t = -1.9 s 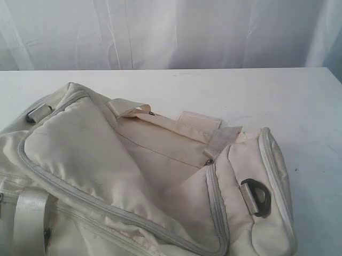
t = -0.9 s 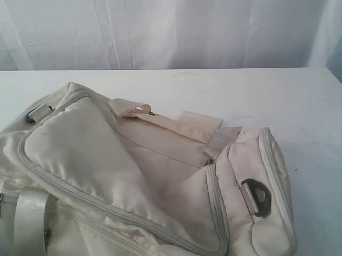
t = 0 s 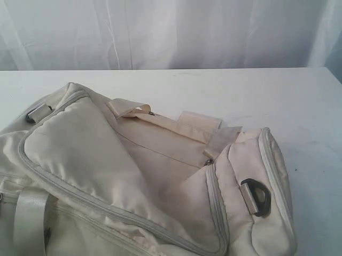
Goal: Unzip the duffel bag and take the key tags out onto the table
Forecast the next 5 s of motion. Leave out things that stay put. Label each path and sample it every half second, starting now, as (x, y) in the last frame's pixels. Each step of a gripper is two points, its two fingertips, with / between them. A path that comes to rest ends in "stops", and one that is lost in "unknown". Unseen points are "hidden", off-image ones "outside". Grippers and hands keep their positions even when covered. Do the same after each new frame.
robot's left gripper: outside outside outside outside outside (16, 45)/(40, 39) (70, 86)/(95, 88) (61, 88)/(87, 90) (45, 70)/(74, 69) (68, 95)/(93, 94) (74, 99)/(80, 99)
robot's right gripper: outside outside outside (267, 105)/(267, 105) (259, 120)/(271, 114) (234, 144)/(268, 138) (227, 156)/(254, 158) (237, 158)/(240, 159) (237, 151)/(240, 151) (235, 151)/(237, 152) (236, 147)/(238, 147)

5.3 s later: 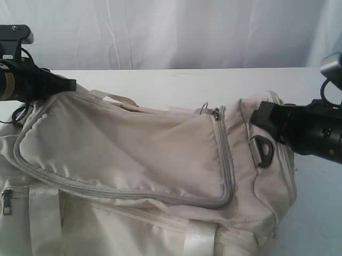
beige duffel bag: (141, 177) (139, 166) (136, 156) (136, 157) (136, 159) stops
robot's left gripper: (54, 83)/(61, 82) (31, 66)/(38, 65) (24, 48)/(31, 47) (34, 52)/(42, 52) (99, 52)/(121, 58) (189, 101)/(206, 128) (209, 107)/(227, 136) (207, 104)/(222, 132) (207, 114)/(218, 133) (208, 114)/(216, 126) (209, 116)/(213, 123)
robot's right gripper: (253, 114)/(255, 115) (257, 93)/(259, 94) (253, 80)/(256, 82) (255, 81)/(258, 82) (253, 81)/(256, 83) (246, 85)/(249, 86) stops

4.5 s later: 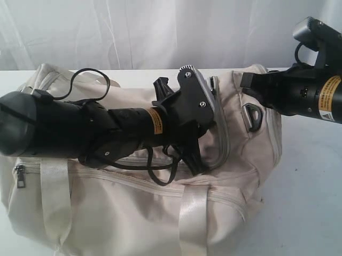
robot's left gripper: (208, 114)/(216, 126) (209, 116)/(213, 123) (199, 113)/(204, 119) (215, 135)/(216, 137) (206, 102)/(223, 131) (198, 98)/(216, 123) (197, 98)/(216, 123) (199, 106)/(218, 129) (207, 110)/(221, 126) (207, 110)/(221, 126) (191, 114)/(207, 128)

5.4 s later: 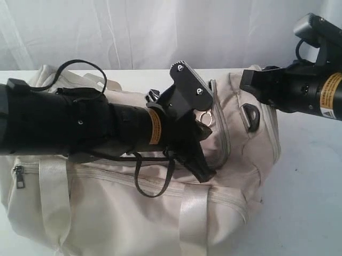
robot's left gripper: (207, 131)/(209, 133) (206, 123)/(218, 144) (205, 116)/(222, 137) (198, 109)/(216, 128) (190, 108)/(208, 125) (194, 123)/(210, 141) (202, 123)/(212, 135) (206, 128)/(208, 131) (203, 133)/(205, 135) (210, 134)/(212, 137) (226, 161)/(229, 164)
robot's right gripper: (239, 82)/(250, 85) (236, 79)/(251, 83) (236, 78)/(251, 83) (236, 78)/(251, 83) (236, 78)/(251, 83) (236, 78)/(250, 82) (236, 78)/(250, 82) (236, 78)/(251, 83) (238, 78)/(253, 83) (224, 75)/(251, 81) (215, 86)/(241, 91)

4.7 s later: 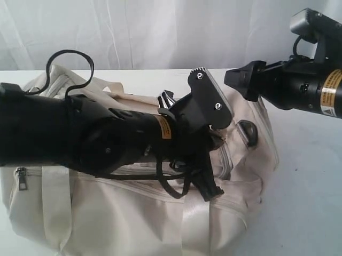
robot's left gripper: (219, 139)/(221, 142) (226, 162)/(229, 165) (227, 162)/(229, 166) (232, 151)/(234, 154) (234, 148)/(235, 151) (235, 145)/(237, 148) (230, 154)/(232, 157) (222, 169)/(223, 173) (220, 174)/(222, 178) (218, 185)/(221, 190) (209, 200)/(211, 205)
robot's right gripper: (223, 78)/(251, 82) (211, 91)/(237, 94) (224, 69)/(253, 53) (218, 82)/(246, 77) (216, 95)/(242, 91) (231, 96)/(236, 96) (230, 72)/(233, 72) (233, 64)/(236, 64) (240, 62)/(243, 62) (245, 61)/(248, 61) (243, 47)/(266, 51)

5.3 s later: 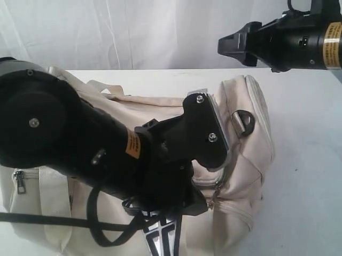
beige duffel bag: (135, 165) (135, 165) (135, 165) (135, 165) (135, 165) (135, 165) (135, 165) (135, 165) (133, 166) (131, 167) (129, 169)
robot's left gripper: (202, 204)/(204, 209) (202, 184)/(204, 189) (178, 176)/(180, 181) (177, 174)/(178, 179) (185, 173)/(188, 177) (176, 186)/(178, 190) (148, 195)/(150, 199) (80, 161)/(83, 165) (16, 181)/(19, 184) outside outside
robot's right gripper: (218, 47)/(242, 49) (195, 65)/(215, 73) (195, 82)/(214, 90) (197, 115)/(213, 121) (213, 127)/(214, 128) (213, 118)/(214, 118) (214, 117)/(215, 117) (214, 116)/(215, 116) (214, 115)/(215, 115) (215, 104)/(216, 105) (222, 85)/(223, 85)

